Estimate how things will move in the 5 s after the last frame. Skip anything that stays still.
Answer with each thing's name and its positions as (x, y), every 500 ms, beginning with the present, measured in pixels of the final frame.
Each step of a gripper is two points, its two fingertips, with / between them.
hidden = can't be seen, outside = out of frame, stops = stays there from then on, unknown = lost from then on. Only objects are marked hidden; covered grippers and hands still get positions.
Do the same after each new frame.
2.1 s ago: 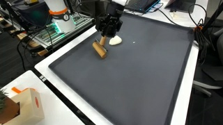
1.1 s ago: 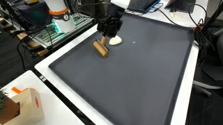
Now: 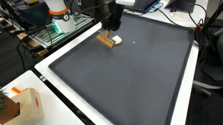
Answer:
wooden dough roller: (106, 39) (111, 34) (116, 30) (117, 30) (117, 31) (119, 32) (120, 33) (121, 33) (122, 32) (122, 31) (122, 30)
gripper: (107, 32)/(111, 29) (113, 26)/(116, 21) (115, 24)/(117, 18) (116, 25)/(117, 19) (117, 28)/(117, 21) (119, 30)/(118, 23) (120, 31)/(119, 25) (120, 32)/(120, 25) (121, 31)/(121, 25) (121, 30)/(121, 24) (121, 29)/(121, 22)

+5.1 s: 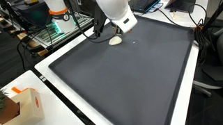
wooden dough roller: (122, 30) (123, 27) (121, 21) (118, 15) (117, 10) (116, 6) (114, 15) (111, 24) (113, 32) (116, 35) (116, 35)
gripper: (121, 29)/(122, 22) (121, 25)/(123, 18) (118, 18)/(121, 11) (116, 6)/outside outside outside (115, 2)/outside (113, 16)/(112, 11) (116, 24)/(112, 20) (119, 27)/(114, 24) (120, 29)/(114, 26)

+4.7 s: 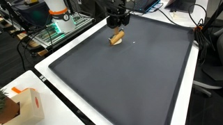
wooden dough roller: (117, 35) (115, 35) (113, 35) (111, 35) (112, 36) (112, 36) (113, 36) (114, 37) (116, 38) (118, 39) (119, 40)
gripper: (120, 28)/(114, 25) (120, 29)/(114, 26) (117, 28)/(112, 25) (115, 29)/(110, 25) (116, 29)/(111, 26) (116, 30)/(112, 26) (117, 30)/(112, 26) (118, 30)/(114, 26) (119, 31)/(115, 27) (123, 32)/(119, 28) (124, 32)/(119, 29)

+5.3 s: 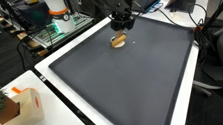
wooden dough roller: (118, 39) (116, 37) (113, 35) (111, 27) (111, 16) (111, 16) (117, 28) (112, 34) (105, 38) (104, 39) (103, 40)
gripper: (123, 31)/(118, 28) (119, 31)/(114, 27) (116, 31)/(112, 26) (114, 21)/(111, 15) (112, 6)/(113, 0) (112, 6)/(114, 0) (119, 18)/(122, 14) (115, 26)/(120, 25) (108, 27)/(114, 28) (107, 28)/(112, 29) (107, 29)/(113, 31)

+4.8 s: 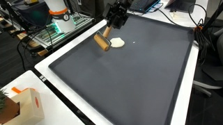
wooden dough roller: (103, 39) (103, 41) (104, 40) (106, 39) (108, 38) (109, 36) (111, 33) (115, 27) (118, 21) (123, 19) (129, 16)
gripper: (107, 28)/(112, 30) (107, 29)/(113, 31) (108, 28)/(114, 30) (110, 27)/(115, 29) (112, 26)/(117, 28) (114, 25)/(118, 27) (115, 20)/(119, 22) (119, 13)/(122, 14) (122, 8)/(123, 6) (124, 6)/(123, 4) (133, 7)/(129, 4)

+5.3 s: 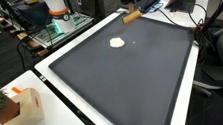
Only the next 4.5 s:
wooden dough roller: (131, 14) (126, 15) (123, 18) (121, 22) (121, 23) (119, 23) (117, 24) (117, 26) stops
gripper: (134, 5)/(130, 2) (128, 7)/(124, 2) (125, 12)/(122, 7) (123, 17)/(120, 11) (123, 18)/(121, 13) (122, 19)/(120, 13) (120, 21)/(118, 15) (119, 23)/(118, 17) stops

